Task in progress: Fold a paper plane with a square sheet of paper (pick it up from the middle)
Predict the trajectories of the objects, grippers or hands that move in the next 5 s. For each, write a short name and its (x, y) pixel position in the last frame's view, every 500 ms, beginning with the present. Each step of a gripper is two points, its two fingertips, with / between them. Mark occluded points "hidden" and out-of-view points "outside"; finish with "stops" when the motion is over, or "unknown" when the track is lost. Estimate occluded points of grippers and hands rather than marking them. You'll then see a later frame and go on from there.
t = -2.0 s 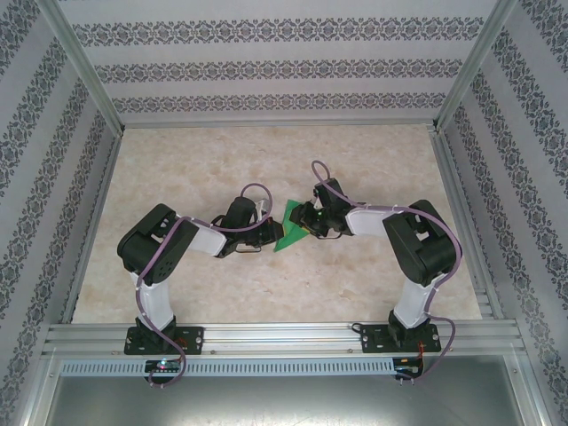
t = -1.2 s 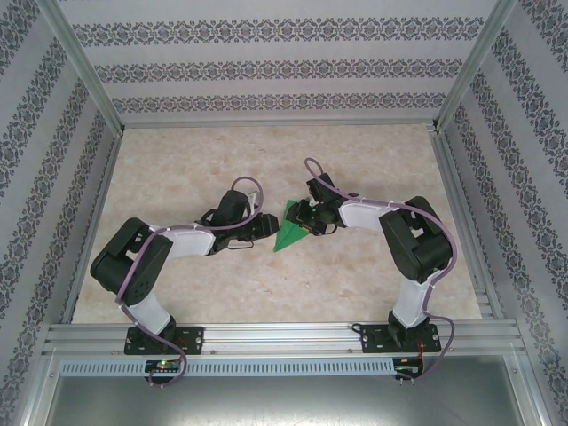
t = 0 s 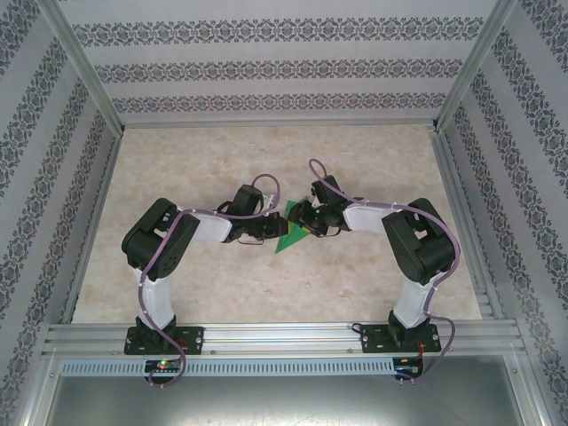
robot's left gripper: (289, 231)/(290, 230) (288, 230)/(289, 230) (292, 231)/(292, 231) (293, 231)/(294, 231) (293, 232)/(294, 232) (289, 234)/(294, 233) (286, 233)/(292, 231) (289, 233)/(294, 232) (292, 228)/(293, 228) (273, 220)/(274, 221) (273, 232)/(276, 233)
robot's right gripper: (290, 220)/(301, 227) (297, 220)/(307, 226) (294, 219)/(305, 224) (295, 221)/(306, 226) (296, 221)/(306, 226) (297, 222)/(307, 226) (297, 222)/(307, 227) (296, 222)/(306, 227) (301, 216)/(311, 222) (304, 214)/(314, 219) (294, 222)/(301, 226)

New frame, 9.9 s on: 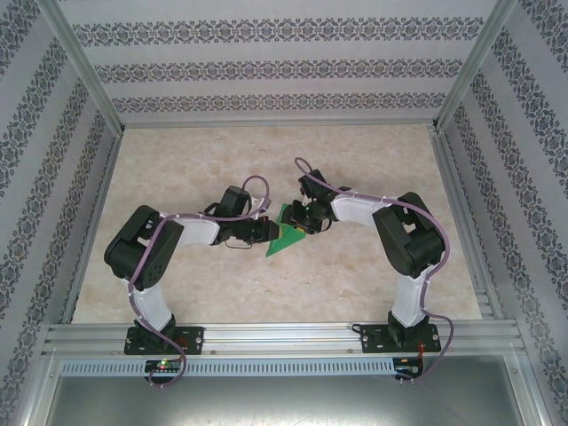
robot's right gripper: (286, 223)/(297, 228) (286, 223)/(297, 228) (288, 224)/(297, 228) (290, 225)/(297, 228) (290, 225)/(297, 229) (290, 224)/(297, 228) (285, 211)/(292, 213) (280, 226)/(280, 226) (286, 232)/(286, 232) (299, 214)/(300, 214) (282, 228)/(282, 229)

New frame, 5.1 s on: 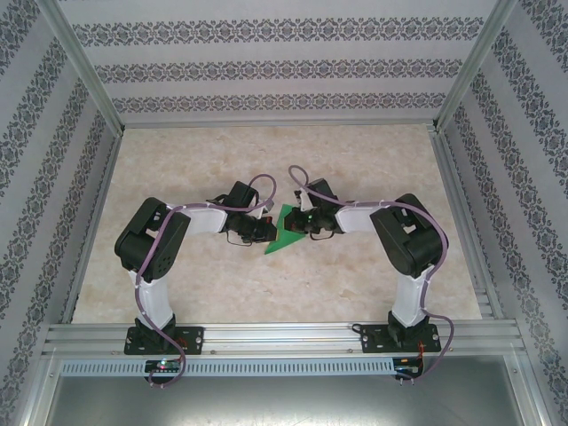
robot's left gripper: (276, 240)/(276, 240) (276, 240)/(276, 240) (276, 240)/(276, 240) (276, 240)/(276, 240) (276, 240)/(276, 240) (276, 240)/(276, 240) (277, 241)/(279, 241) (277, 249)/(278, 248) (273, 253)/(274, 253) (265, 258)/(266, 258) (275, 247)/(276, 246)
robot's right gripper: (286, 225)/(286, 225) (311, 201)/(311, 201) (284, 217)/(284, 217) (307, 207)/(307, 207) (288, 216)/(288, 216) (282, 227)/(282, 227) stops

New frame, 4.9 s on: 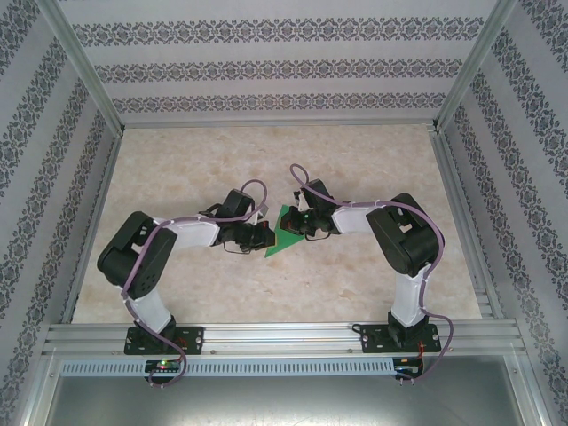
green folded paper: (288, 228) (288, 231) (288, 231) (288, 231) (292, 228) (292, 228) (291, 228) (289, 228) (281, 214) (269, 193) (267, 199)
robot's left gripper: (276, 244)/(276, 244) (270, 252)/(270, 252) (270, 252)/(270, 252) (270, 253)/(270, 252) (270, 252)/(271, 252) (269, 250)/(275, 249) (246, 220)/(268, 213) (239, 223)/(261, 213) (245, 225)/(261, 211) (259, 211)/(265, 200) (262, 205)/(262, 204)
robot's right gripper: (282, 227)/(283, 228) (283, 228)/(283, 228) (272, 237)/(272, 237) (284, 233)/(284, 233) (307, 211)/(308, 212) (316, 198)/(324, 204) (297, 215)/(307, 223) (284, 217)/(289, 222) (275, 201)/(276, 201) (266, 184)/(266, 185) (265, 188)/(267, 193)

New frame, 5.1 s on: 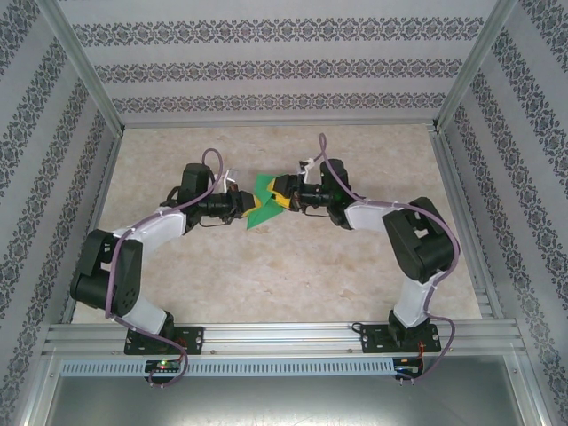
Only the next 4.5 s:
green folded paper: (266, 200) (256, 209) (246, 219) (240, 225) (245, 224) (266, 222) (274, 221) stops
robot's left gripper: (260, 205)/(260, 205) (225, 209)/(227, 209) (238, 217)/(256, 222) (222, 213)/(251, 206) (184, 224)/(210, 209) (191, 226)/(216, 210) (213, 228)/(235, 212) (242, 234)/(258, 221) (255, 233)/(264, 224) (259, 228)/(267, 220)
robot's right gripper: (269, 187)/(273, 195) (303, 186)/(321, 195) (324, 192)/(342, 201) (282, 216)/(295, 218) (234, 230)/(244, 231) (253, 242)/(265, 238) (272, 222)/(283, 223) (276, 227)/(286, 229) (278, 223)/(286, 228) (280, 221)/(287, 227)

